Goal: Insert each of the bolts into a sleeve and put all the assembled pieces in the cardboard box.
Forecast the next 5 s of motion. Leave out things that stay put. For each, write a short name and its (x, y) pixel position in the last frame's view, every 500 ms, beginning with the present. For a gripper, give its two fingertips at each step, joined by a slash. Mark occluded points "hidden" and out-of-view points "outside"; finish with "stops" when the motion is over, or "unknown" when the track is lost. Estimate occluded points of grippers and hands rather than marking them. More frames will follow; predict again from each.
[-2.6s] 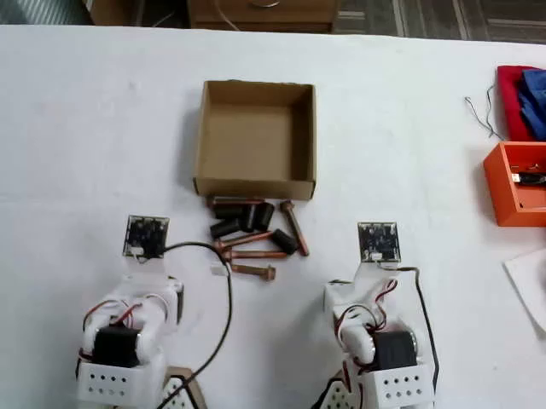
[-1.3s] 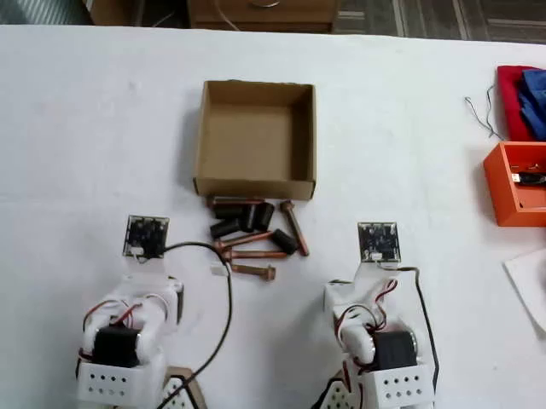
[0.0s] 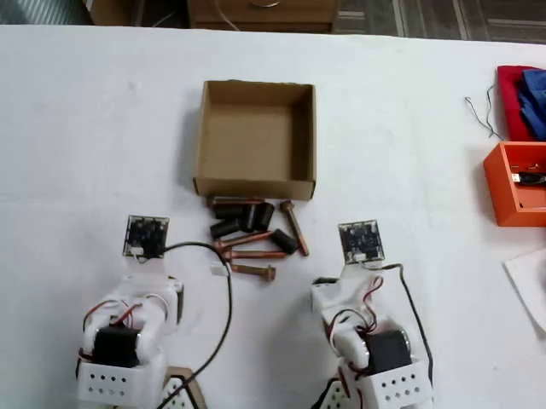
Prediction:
right gripper: (328, 282)/(334, 280) (321, 246)/(327, 244) (313, 219)/(319, 217) (293, 233)/(304, 226) (275, 244)/(290, 232) (266, 245)/(288, 228) (272, 247)/(293, 229) (272, 250)/(293, 232) (275, 251)/(294, 233) (275, 250)/(288, 238) (283, 245)/(297, 234)

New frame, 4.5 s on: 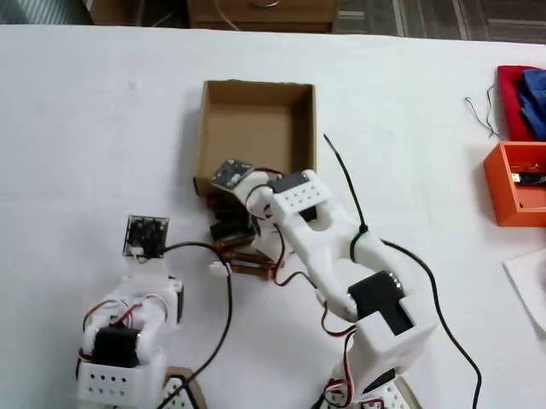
left gripper: (160, 281)/(166, 282) (160, 281)/(166, 282) (160, 281)/(166, 282) (160, 277)/(166, 278) (156, 249)/(161, 252) (170, 212)/(175, 217) (238, 237)/(239, 249) (245, 252)/(246, 276) (240, 248)/(241, 268) (241, 251)/(242, 270) (244, 255)/(244, 275)
right gripper: (275, 250)/(288, 238) (283, 245)/(297, 234) (292, 241)/(306, 230) (332, 228)/(347, 219) (365, 215)/(381, 209) (403, 200)/(421, 197) (470, 213)/(488, 215) (481, 223)/(499, 226) stops

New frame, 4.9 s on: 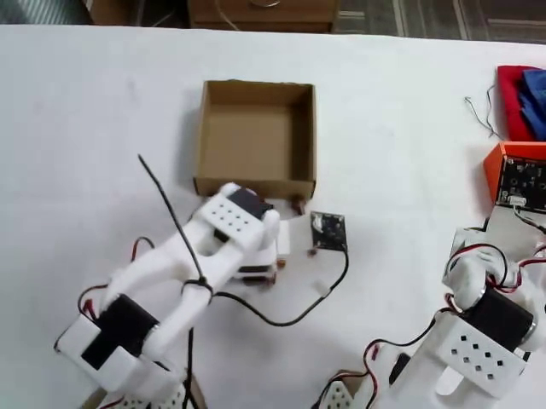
black sleeve: hidden hidden hidden hidden hidden hidden hidden hidden hidden (331, 182) (308, 182)
copper bolt: (247, 273) (247, 273) hidden hidden hidden hidden hidden hidden hidden (169, 154) (207, 148)
left gripper: (244, 254)/(244, 273) (242, 259)/(242, 279) (242, 263)/(241, 283) (244, 263)/(243, 280) (246, 266)/(246, 279) (247, 268)/(246, 279) (246, 255)/(245, 266) (214, 206)/(218, 214) (159, 156)/(168, 163) (157, 148)/(168, 157) (192, 138)/(209, 144)
right gripper: (481, 223)/(499, 226) (481, 223)/(499, 226) (481, 223)/(499, 226) (481, 223)/(499, 226) (481, 223)/(499, 226) (481, 223)/(499, 226) (478, 224)/(497, 227) (445, 215)/(463, 216) (372, 194)/(391, 191) (321, 186)/(340, 179) (299, 185)/(317, 177)

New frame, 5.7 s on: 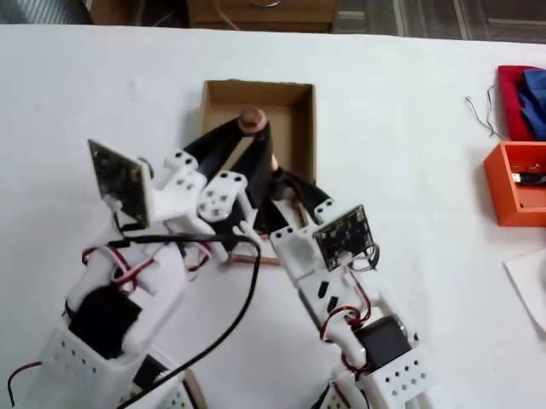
copper bolt: (260, 139) (265, 152) (271, 166) (276, 175) (283, 178) (289, 181) (297, 145) (305, 99) (299, 98) (290, 123) (284, 143)
left gripper: (241, 123)/(265, 126) (249, 137)/(273, 141) (257, 152)/(280, 156) (257, 152)/(282, 158) (248, 133)/(276, 140) (239, 113)/(271, 122) (173, 145)/(203, 149) (93, 189)/(121, 187) (104, 211)/(128, 211) (120, 216)/(142, 218) (120, 216)/(142, 218)
right gripper: (268, 185)/(286, 175) (268, 185)/(286, 174) (268, 185)/(286, 174) (269, 184)/(288, 173) (272, 182)/(292, 172) (276, 179)/(297, 171) (285, 144)/(305, 137) (296, 100)/(315, 96) (290, 100)/(309, 96) (282, 123)/(299, 119) (276, 138)/(293, 134)

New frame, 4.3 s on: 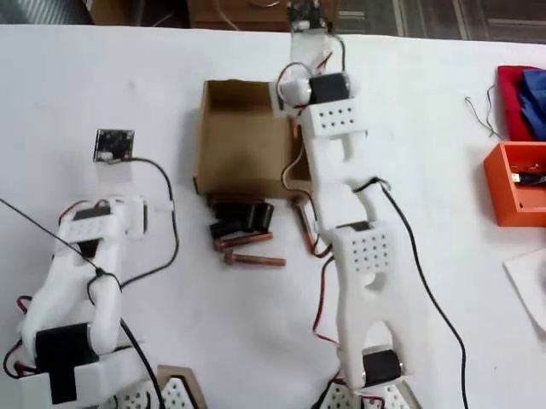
copper bolt: (293, 112) (284, 141) (285, 147) (285, 152) hidden hidden hidden (301, 161) hidden (301, 161) (301, 160)
left gripper: (120, 216)/(142, 218) (120, 216)/(142, 218) (120, 216)/(142, 218) (120, 216)/(142, 218) (120, 216)/(142, 218) (120, 216)/(142, 218) (120, 216)/(142, 218) (120, 216)/(142, 218) (118, 216)/(140, 217) (102, 218)/(123, 215) (98, 218)/(119, 214)
right gripper: (285, 114)/(303, 111) (276, 135)/(293, 132) (276, 141)/(293, 138) (276, 146)/(293, 142) (278, 155)/(298, 152) (277, 159)/(302, 155) (274, 137)/(300, 132) (298, 119)/(323, 117) (268, 168)/(292, 158) (253, 210)/(276, 199) (251, 217)/(274, 210)

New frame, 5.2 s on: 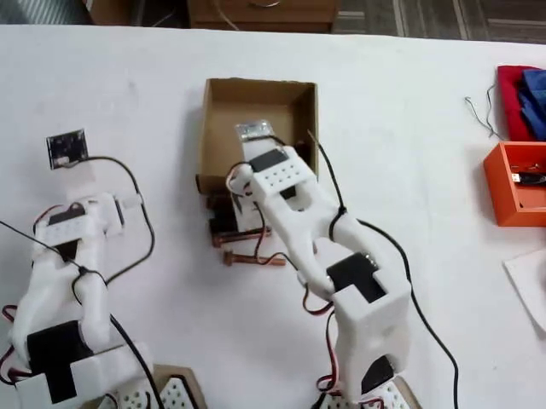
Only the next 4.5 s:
right gripper: (251, 217)/(274, 211) (249, 216)/(273, 210) (249, 217)/(273, 213) (250, 216)/(273, 211) (251, 215)/(273, 213) (253, 215)/(273, 215) (259, 229)/(275, 223) (283, 269)/(298, 260) (292, 290)/(305, 280) (293, 293)/(305, 282)

